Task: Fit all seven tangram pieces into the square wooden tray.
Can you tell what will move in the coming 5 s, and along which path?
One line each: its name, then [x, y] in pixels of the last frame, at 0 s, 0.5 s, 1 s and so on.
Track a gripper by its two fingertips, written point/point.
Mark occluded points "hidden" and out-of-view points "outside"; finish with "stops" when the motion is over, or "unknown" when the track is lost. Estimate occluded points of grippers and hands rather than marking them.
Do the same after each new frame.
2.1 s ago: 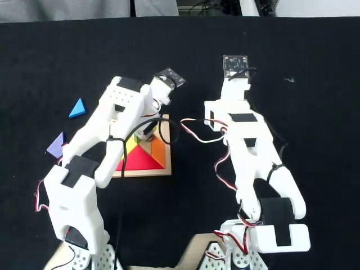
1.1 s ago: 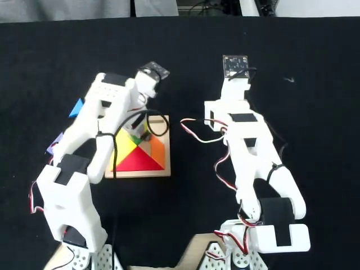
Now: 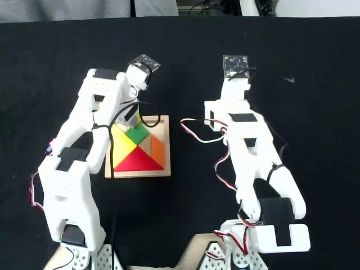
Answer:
small blue triangle: hidden [78, 109] [78, 109] [78, 109] [78, 110] [78, 111] [77, 113] [78, 113] [78, 114] [80, 113] [159, 30]
left gripper: [138, 125]/[133, 121] [105, 105]/[98, 102] [104, 109]/[89, 105] [104, 113]/[81, 109] [100, 117]/[76, 110] [94, 120]/[74, 109] [89, 123]/[72, 109] [81, 127]/[71, 107] [79, 127]/[71, 107] [82, 125]/[77, 111] [85, 113]/[82, 107]

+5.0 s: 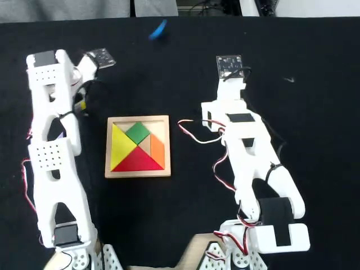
purple triangle: [58, 148] [58, 148] hidden [58, 148] [58, 148] [58, 148] [58, 148] [58, 148] [54, 150] [50, 154] [53, 156]
left gripper: [85, 113]/[82, 107] [93, 107]/[90, 102] [79, 113]/[75, 109] [57, 150]/[47, 147] [64, 147]/[43, 150] [66, 148]/[41, 156] [64, 148]/[40, 157] [62, 148]/[39, 157] [60, 145]/[39, 154] [61, 144]/[41, 153] [61, 149]/[39, 158]
right gripper: [217, 116]/[224, 116] [217, 116]/[224, 116] [217, 116]/[224, 116] [217, 118]/[224, 118] [216, 119]/[222, 119] [212, 121]/[219, 120] [211, 122]/[217, 121] stops

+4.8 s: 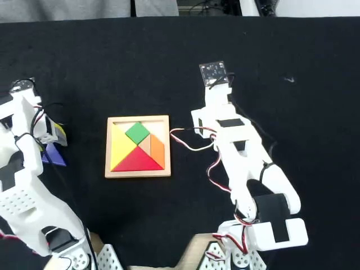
purple triangle: [53, 156] [53, 156] [49, 159] [53, 157] [61, 153] [61, 153] [61, 153] [62, 152] [65, 143] [68, 135] [88, 129]
left gripper: [66, 145]/[44, 153] [53, 154]/[31, 165] [61, 154]/[38, 165] [69, 151]/[47, 162] [71, 147]/[50, 157] [77, 146]/[52, 158] [75, 146]/[51, 158] [77, 147]/[54, 157] [81, 138]/[57, 149] [86, 129]/[60, 140] [105, 123]/[80, 134]

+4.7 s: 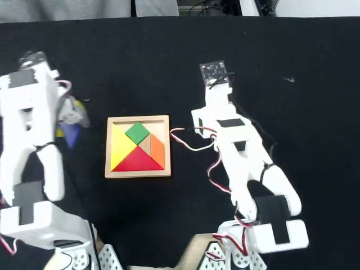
purple triangle: [70, 131] [100, 127] [131, 123] [156, 120] [156, 121] [156, 120] [157, 124] stops
left gripper: [88, 125]/[62, 136] [116, 121]/[92, 132] [144, 117]/[122, 128] [166, 114]/[146, 125] [166, 114]/[146, 126] [167, 114]/[146, 125] [168, 114]/[145, 126] [163, 108]/[139, 120] [162, 105]/[138, 116] [167, 107]/[141, 115] [170, 105]/[144, 112]
right gripper: [208, 123]/[215, 121] [212, 121]/[219, 120] [216, 119]/[223, 119] [219, 118]/[226, 118] stops

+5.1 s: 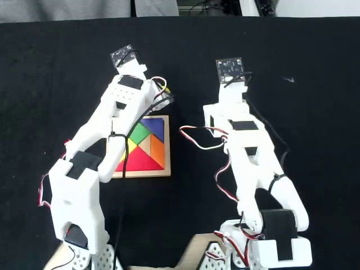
left gripper: [171, 104]/[145, 111] [175, 108]/[150, 114] [175, 109]/[151, 114] [174, 110]/[154, 115] [174, 112]/[159, 116] [169, 87]/[156, 91] [88, 76]/[77, 79] [55, 123]/[46, 128] [67, 142]/[60, 146] [78, 153]/[71, 154] [81, 161]/[75, 162]
right gripper: [219, 118]/[226, 118] [219, 118]/[226, 118] [219, 118]/[226, 118] [219, 118]/[226, 118] [219, 118]/[226, 118] [219, 118]/[226, 118] [223, 110]/[230, 109] [231, 117]/[237, 117] [232, 133]/[239, 132] [234, 135]/[240, 135] [234, 156]/[240, 156]

